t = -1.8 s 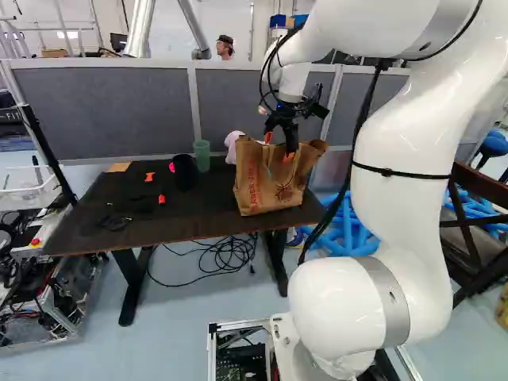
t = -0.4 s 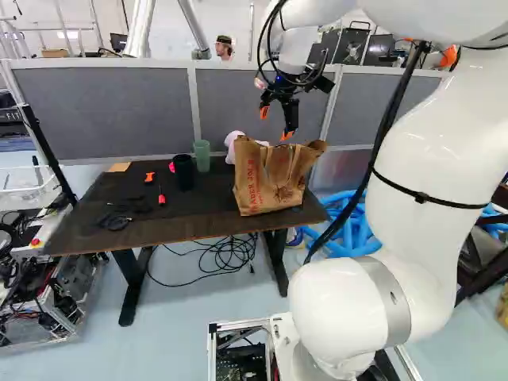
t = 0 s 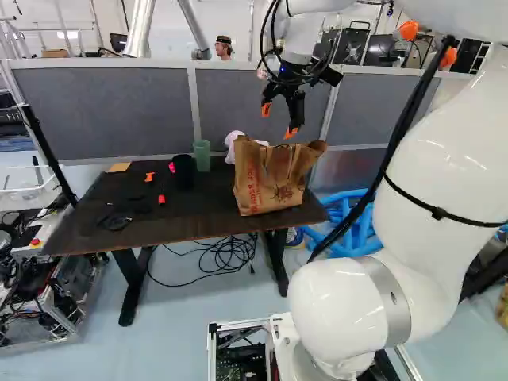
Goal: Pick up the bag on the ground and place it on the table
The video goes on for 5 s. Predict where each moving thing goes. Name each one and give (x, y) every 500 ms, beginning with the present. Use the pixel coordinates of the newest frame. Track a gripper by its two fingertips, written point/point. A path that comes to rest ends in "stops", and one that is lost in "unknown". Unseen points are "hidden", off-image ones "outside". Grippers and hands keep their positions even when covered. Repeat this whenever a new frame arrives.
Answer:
robot's right gripper: (265, 119)/(286, 140) (268, 119)/(291, 139) (268, 119)/(291, 139) (268, 119)/(291, 139) (268, 119)/(291, 139) (268, 119)/(291, 139) (268, 119)/(291, 140) (267, 120)/(291, 142) (266, 124)/(290, 146) (265, 129)/(290, 152) (263, 136)/(290, 158)

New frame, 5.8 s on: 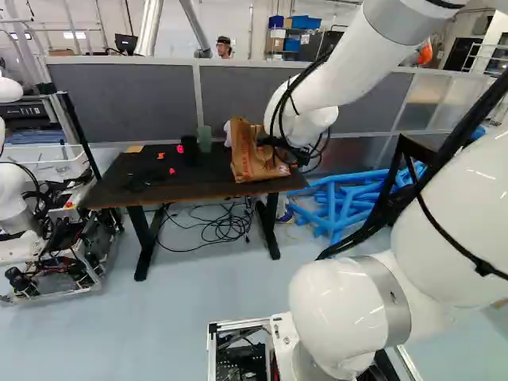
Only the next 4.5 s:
robot's right gripper: (262, 150)/(292, 165) (261, 157)/(293, 167) (262, 163)/(295, 168) (262, 168)/(296, 169) stops

